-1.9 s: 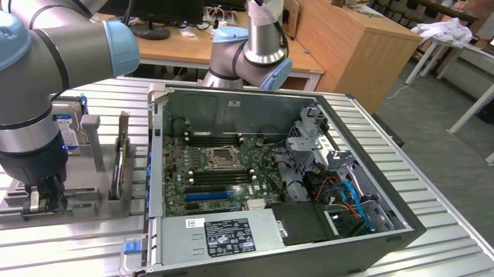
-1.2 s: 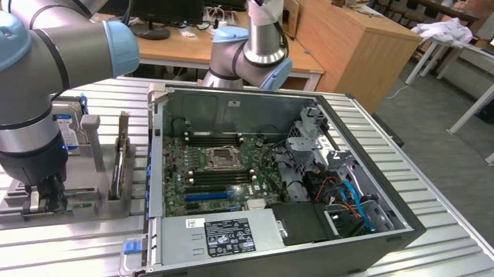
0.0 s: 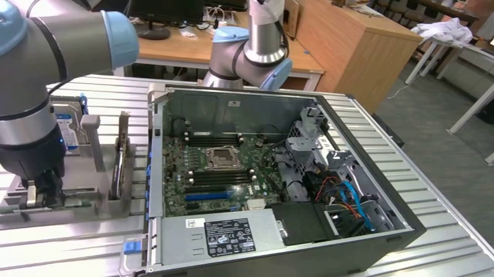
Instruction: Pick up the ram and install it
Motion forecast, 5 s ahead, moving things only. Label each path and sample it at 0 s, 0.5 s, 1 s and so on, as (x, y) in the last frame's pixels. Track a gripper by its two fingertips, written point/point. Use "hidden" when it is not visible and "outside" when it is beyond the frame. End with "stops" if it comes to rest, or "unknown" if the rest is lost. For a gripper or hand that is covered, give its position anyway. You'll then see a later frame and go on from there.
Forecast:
green RAM stick: (43, 206) (42, 203) (41, 199) (39, 194) (36, 189) (34, 184) (33, 179) (31, 175) (30, 170) (29, 165) (28, 162)
gripper: (59, 203)/(58, 204) (57, 199)/(57, 200) (55, 194)/(55, 195) (53, 189)/(53, 190) (51, 184)/(50, 185) (49, 179)/(48, 180) (47, 175)/(47, 176) (45, 170)/(45, 171) (44, 166)/(43, 167) (42, 162)/(42, 163) (41, 158)/(40, 159)

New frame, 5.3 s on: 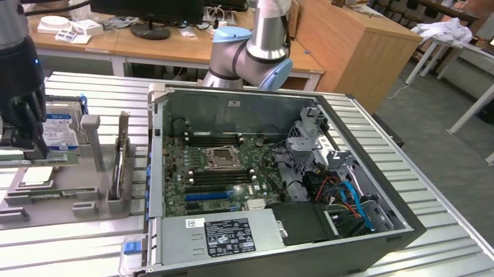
green RAM stick: (27, 159) (25, 154) (22, 149) (21, 144) (20, 140) (18, 136) (18, 133) (17, 130) (17, 128) (16, 125) (18, 124)
gripper: (40, 155)/(39, 156) (38, 150)/(37, 151) (35, 144)/(35, 145) (34, 140)/(33, 141) (32, 135)/(31, 136) (30, 131)/(30, 132) (29, 129)/(29, 130) (28, 126)/(27, 127) (26, 121)/(25, 122) stops

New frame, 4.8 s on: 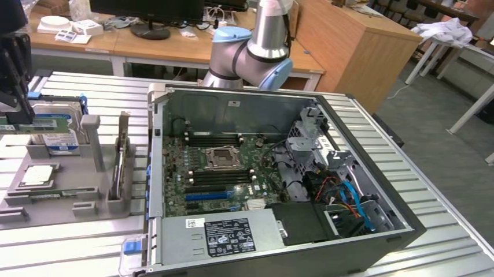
green RAM stick: (16, 124) (20, 124) (23, 124) (28, 125) (33, 125) (39, 125) (45, 125) (50, 125) (51, 125) (53, 126) (58, 126)
gripper: (25, 120)/(25, 121) (28, 120)/(27, 121) (33, 120)/(32, 121) (39, 120)/(39, 121) (45, 120)/(45, 121) (52, 121)/(51, 121) (59, 121)/(59, 122) (67, 121)/(66, 122) (67, 121)/(67, 122) (70, 121)/(70, 122) (77, 121)/(76, 122)

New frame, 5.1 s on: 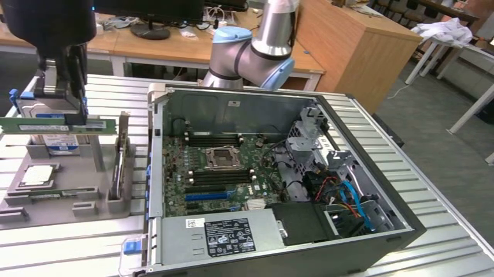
green RAM stick: (59, 126) (66, 126) (74, 127) (83, 127) (94, 127) (105, 127) (115, 128) (126, 128) (136, 128) (145, 128) (155, 128)
gripper: (78, 121)/(78, 122) (86, 121)/(86, 122) (94, 122)/(94, 122) (102, 122)/(102, 123) (111, 122)/(111, 123) (122, 122)/(122, 123) (132, 123)/(132, 123) (141, 123)/(141, 124) (151, 123)/(151, 124) (162, 123)/(162, 124) (171, 124)/(171, 125)

